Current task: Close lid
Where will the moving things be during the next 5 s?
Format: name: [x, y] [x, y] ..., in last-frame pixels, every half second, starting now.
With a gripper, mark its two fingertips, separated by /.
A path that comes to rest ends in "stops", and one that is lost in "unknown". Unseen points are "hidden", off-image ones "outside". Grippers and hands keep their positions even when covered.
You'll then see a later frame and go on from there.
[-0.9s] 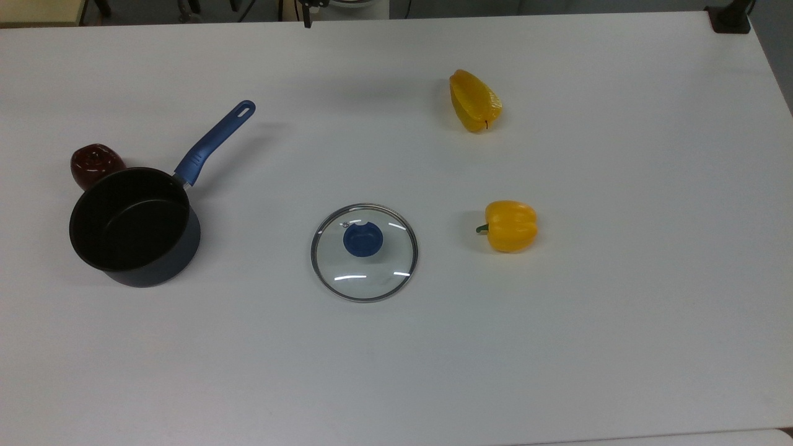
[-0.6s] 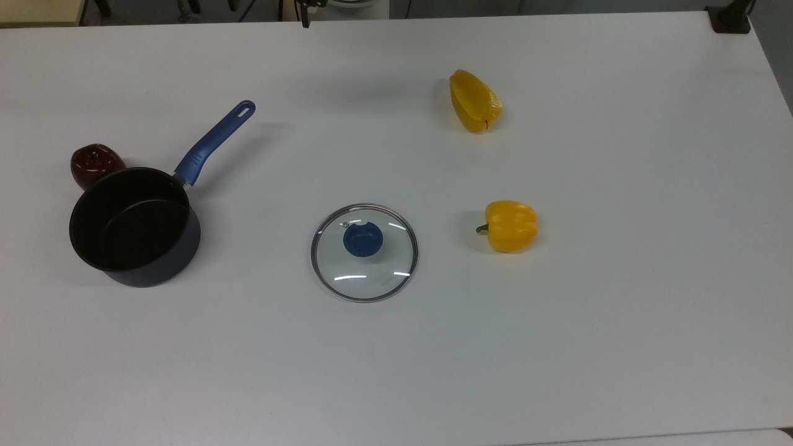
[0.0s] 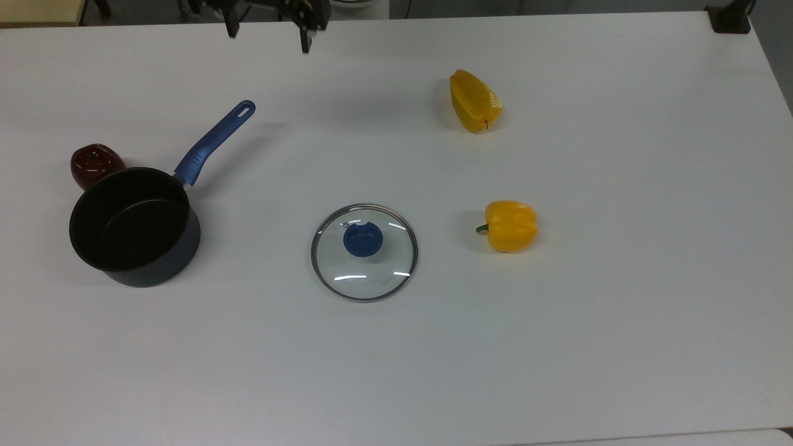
glass lid with blue knob: [364, 251] [364, 251] [364, 251] [364, 251] [365, 251] [363, 249] [325, 239] [234, 223] [165, 213] [126, 215] [122, 220]
gripper: [237, 40]/[302, 53] [296, 111]/[359, 117] [321, 188]/[381, 190] [328, 233]/[385, 234] [333, 243]/[388, 244] [346, 246]/[384, 247] [320, 226]/[360, 232] [205, 204]/[245, 217] [133, 190]/[171, 205] [96, 196]/[131, 212] [96, 203]/[130, 219]

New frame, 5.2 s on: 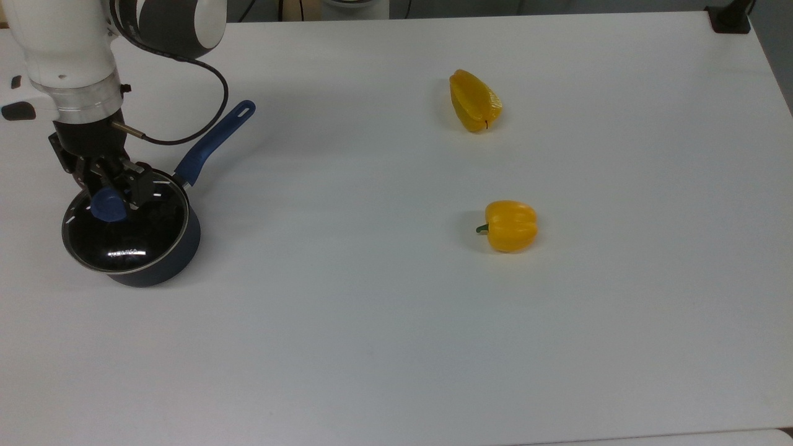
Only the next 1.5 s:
gripper: [100, 204]/[134, 220] [105, 203]/[138, 219] [99, 198]/[143, 219] [106, 166]/[160, 187]

